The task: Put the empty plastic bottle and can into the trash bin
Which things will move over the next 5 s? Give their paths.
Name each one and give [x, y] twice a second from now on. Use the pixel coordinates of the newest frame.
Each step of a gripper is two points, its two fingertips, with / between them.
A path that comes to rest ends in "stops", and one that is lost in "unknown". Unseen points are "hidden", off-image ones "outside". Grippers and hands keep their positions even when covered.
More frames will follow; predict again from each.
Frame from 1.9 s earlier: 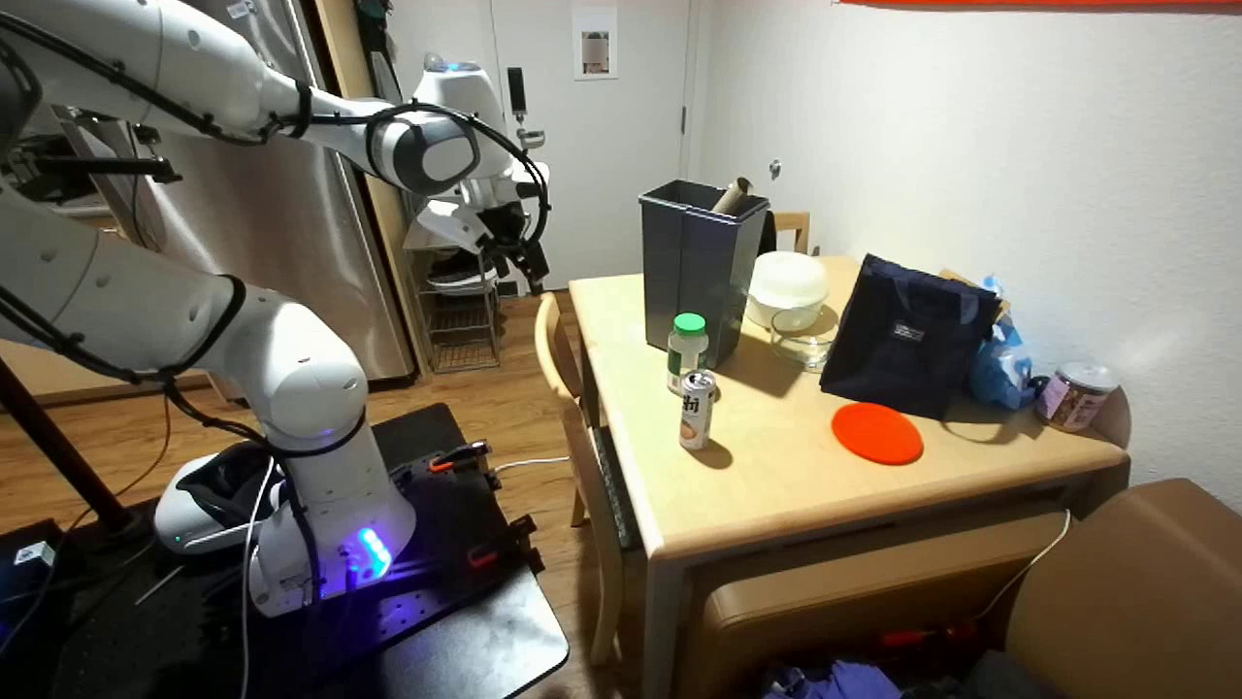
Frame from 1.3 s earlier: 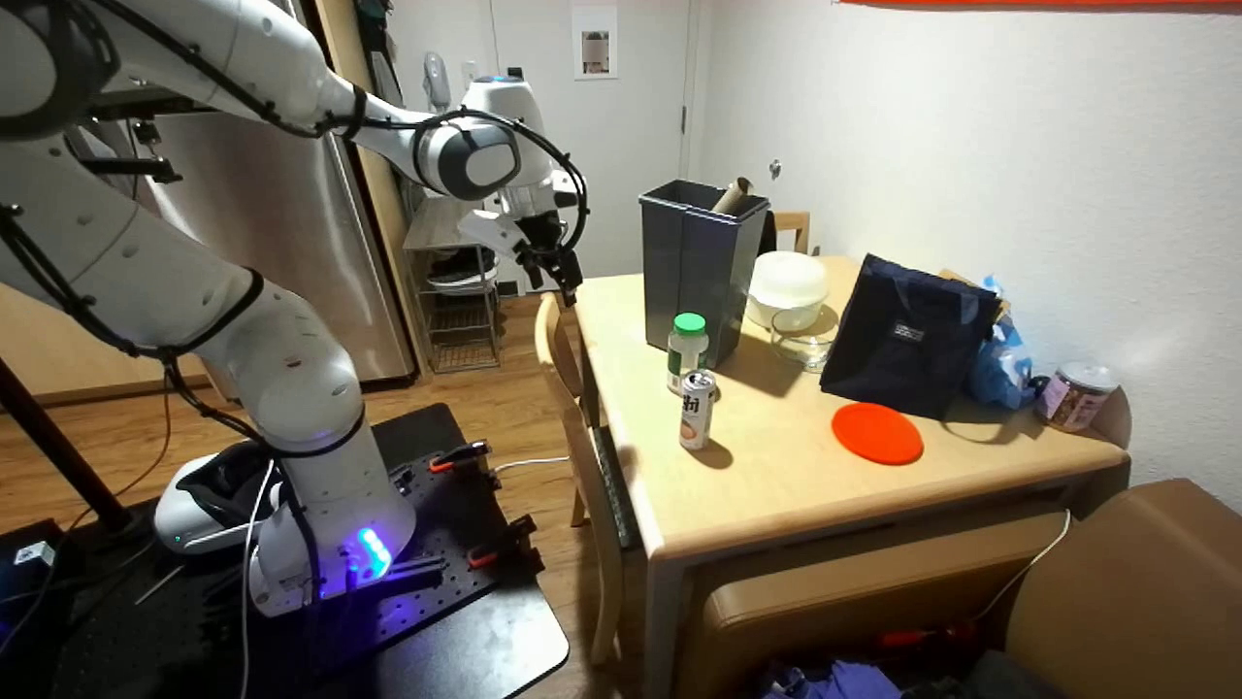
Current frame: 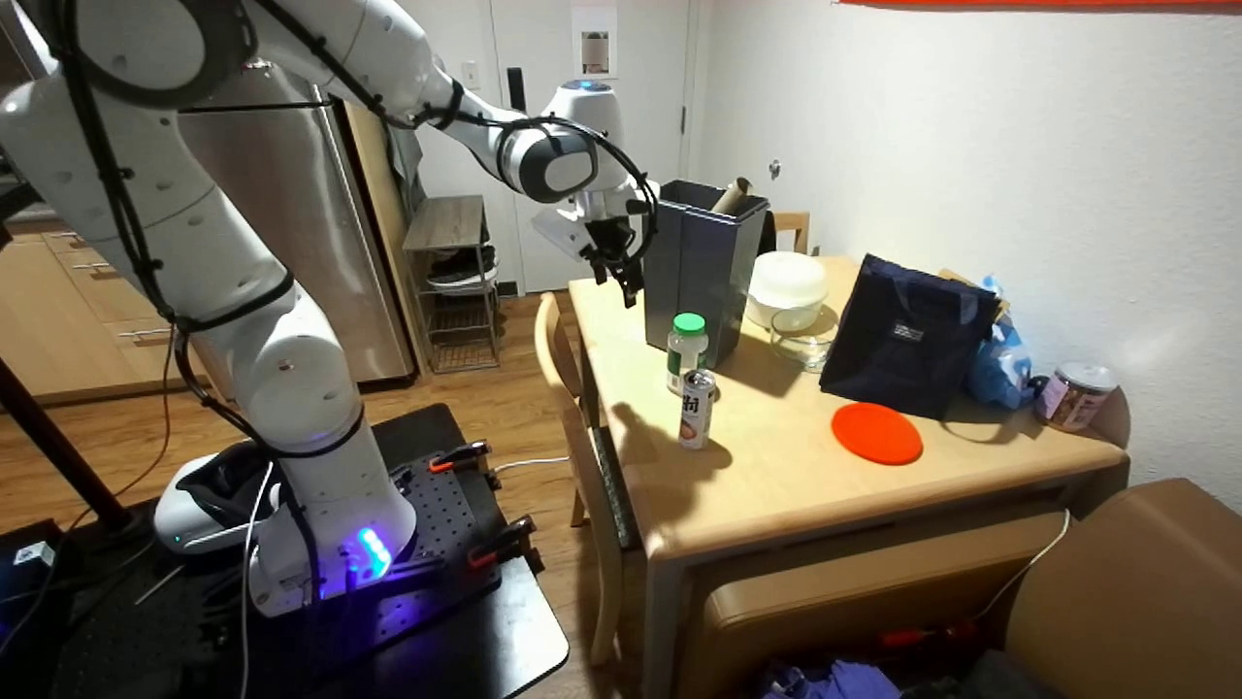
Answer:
clear plastic bottle with green cap: [687, 355] [687, 355] [687, 355] [687, 355] [692, 360] [694, 349] [688, 295] [674, 227] [665, 179] [663, 155] [664, 139]
gripper: [631, 305]/[603, 284] [666, 308]/[640, 287] [700, 321]/[676, 302] [706, 337]/[684, 317] [707, 345]/[693, 330] [710, 336]/[696, 322] [703, 272]/[685, 263] [679, 189]/[660, 185] [670, 138]/[650, 134] [670, 136]/[650, 132] [656, 70]/[635, 74]

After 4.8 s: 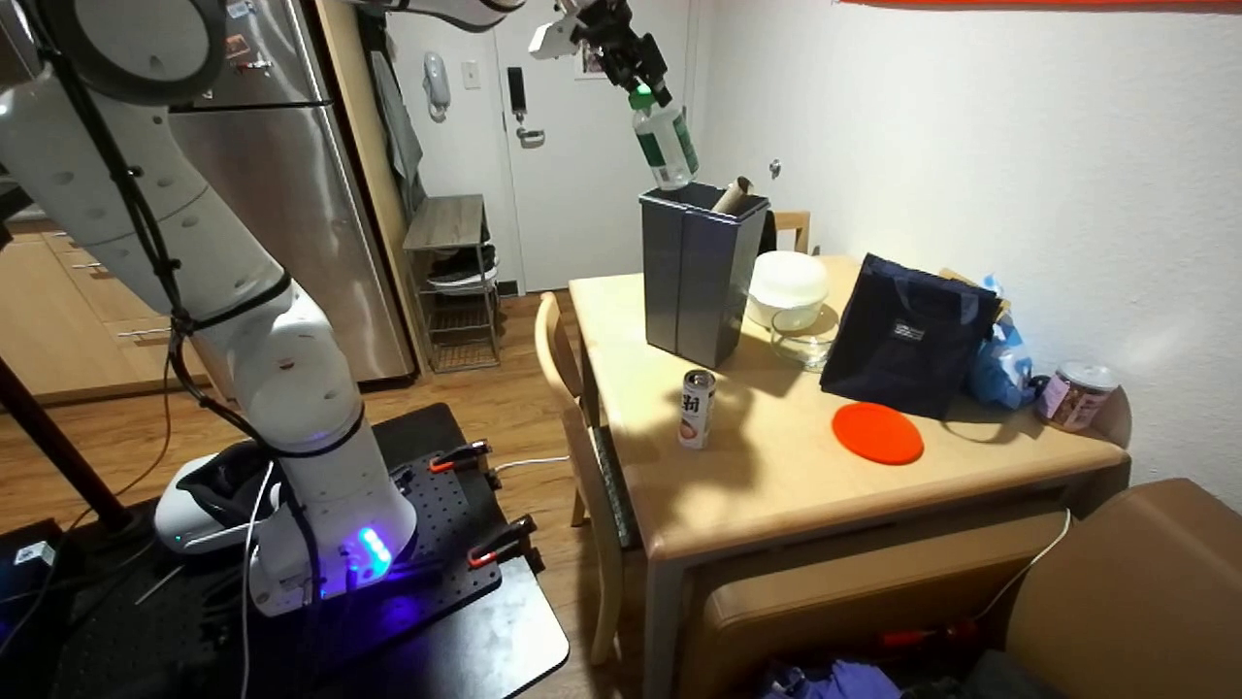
clear plastic bottle with green cap: [662, 138] [667, 141] [673, 145] [676, 152] [672, 176] [681, 193] stops
gripper: [666, 104]/[645, 105] [654, 52]/[630, 57] [676, 93]/[652, 95] [684, 122]/[660, 123] [680, 149]/[657, 149] [692, 145]/[659, 144] [698, 86]/[665, 92] [687, 120]/[660, 123] [684, 195]/[658, 189] [672, 267]/[650, 255] [675, 272]/[654, 258]

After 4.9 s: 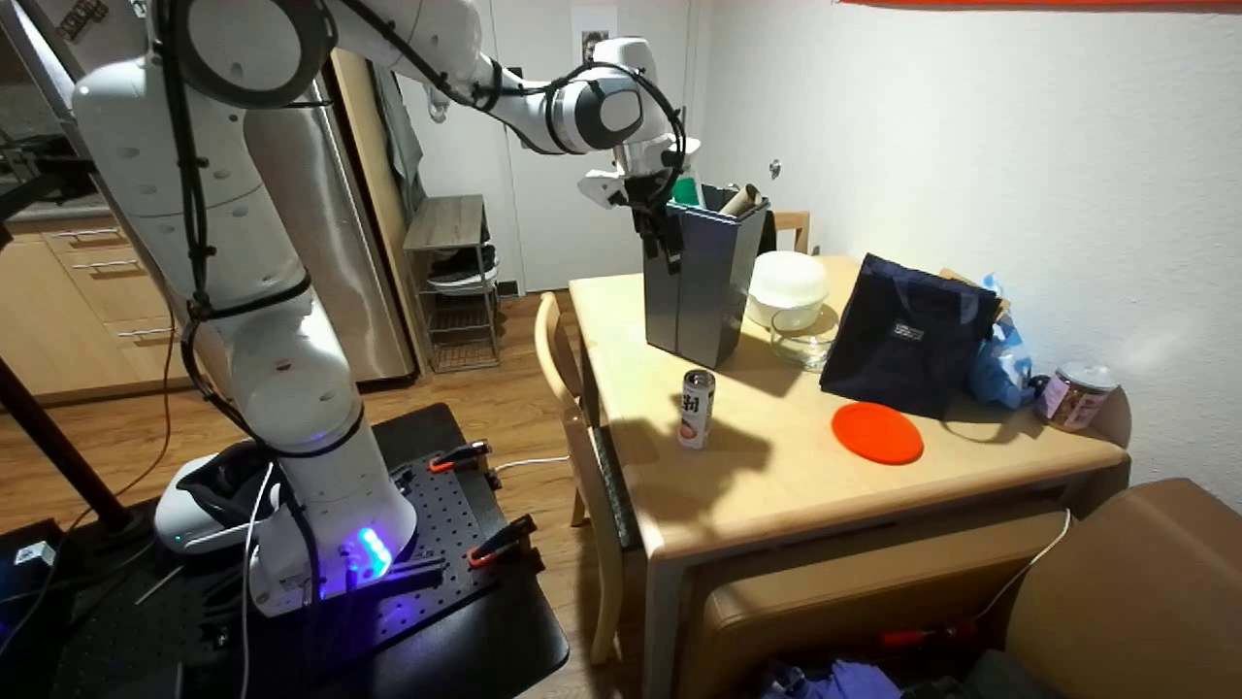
white drink can: [695, 410] [695, 410] [695, 410] [695, 410] [695, 410] [695, 410] [695, 410] [698, 404] [704, 373] [694, 312] [683, 245]
gripper: [674, 272]/[653, 258] [675, 287]/[657, 270] [685, 328]/[676, 306] [682, 364]/[682, 338] [675, 382]/[680, 355] [682, 390]/[687, 362] [697, 400]/[702, 372] [703, 400]/[705, 381] [710, 361]/[709, 344] [699, 292]/[693, 280] [692, 219]/[678, 211]

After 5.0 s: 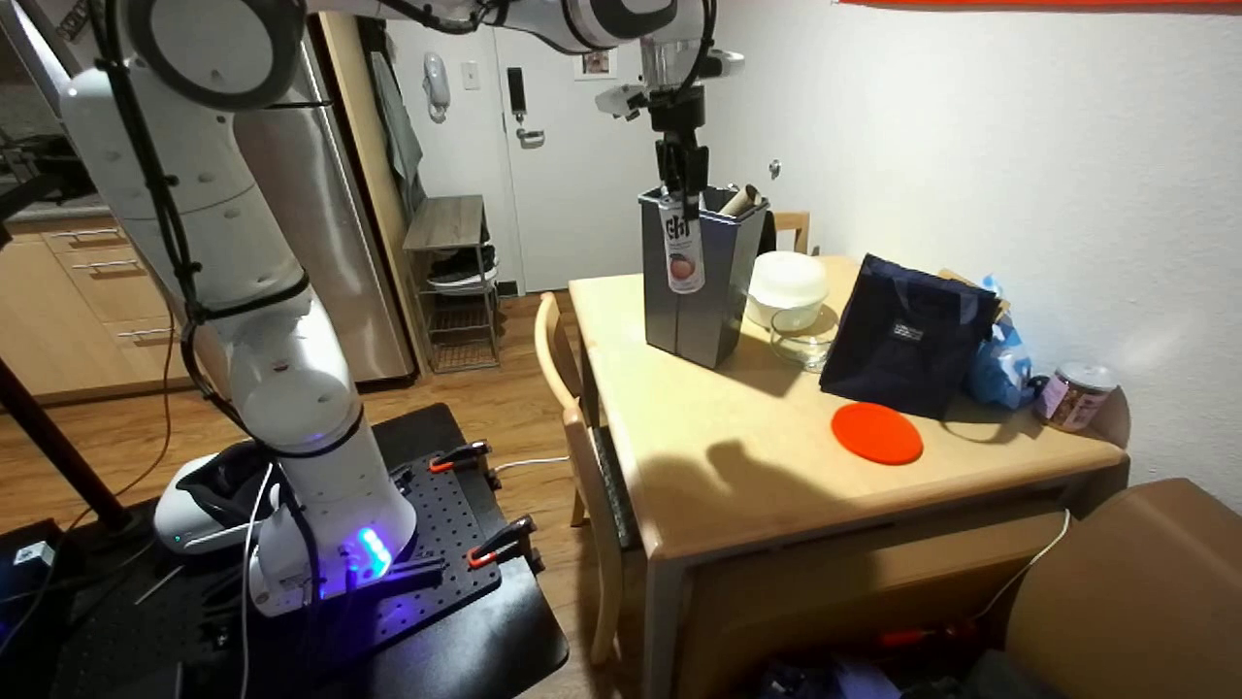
white drink can: [683, 245] [680, 227] [676, 210] [675, 196] [683, 198] [684, 162] [692, 145] [705, 158] [714, 174] [716, 191] [718, 201]
gripper: [692, 219]/[678, 211] [691, 205]/[676, 197] [693, 186]/[674, 179] [688, 171]/[667, 166] [696, 174]/[675, 168] [697, 146]/[676, 142] [703, 112]/[680, 109] [717, 137]/[695, 133] [730, 155]/[708, 150] [727, 173]/[706, 169] [729, 189]/[708, 183]

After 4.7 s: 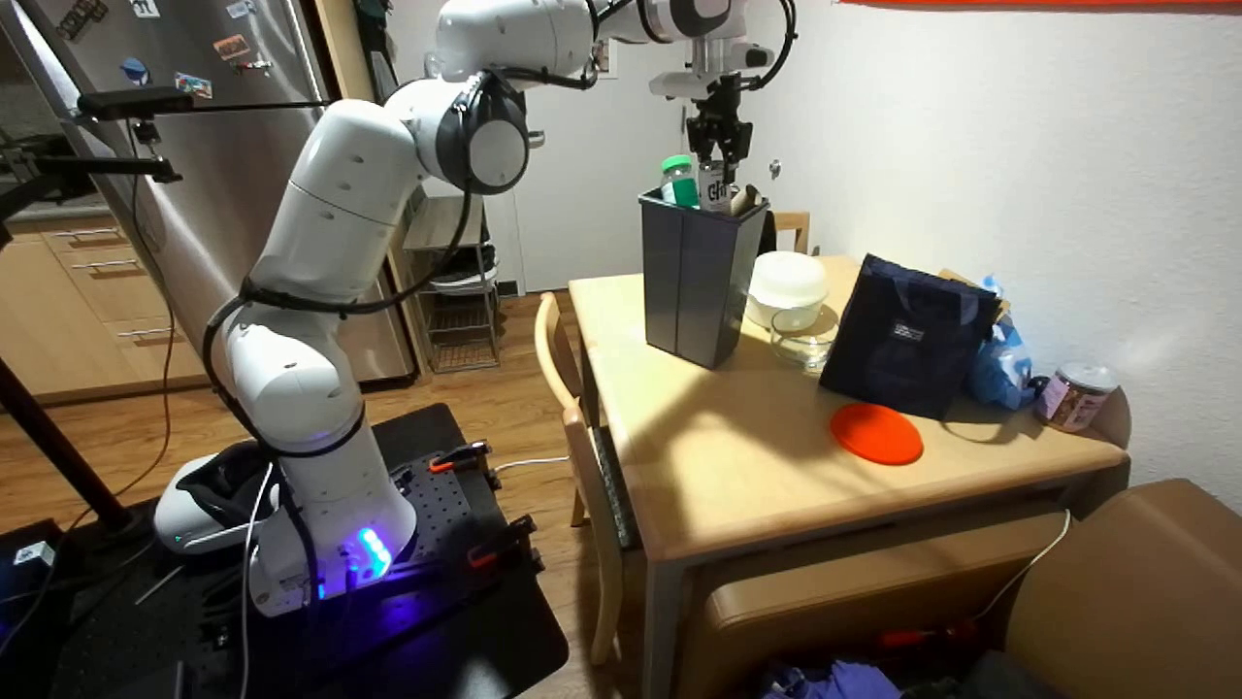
gripper: [728, 183]/[707, 178] [732, 191]/[711, 184] [736, 195]/[715, 189] [736, 195]/[716, 189] [737, 193]/[705, 186] [731, 182]/[699, 177] [730, 171]/[698, 168] [733, 138]/[699, 135] [733, 111]/[702, 108] [724, 156]/[702, 151] [690, 215]/[678, 204]

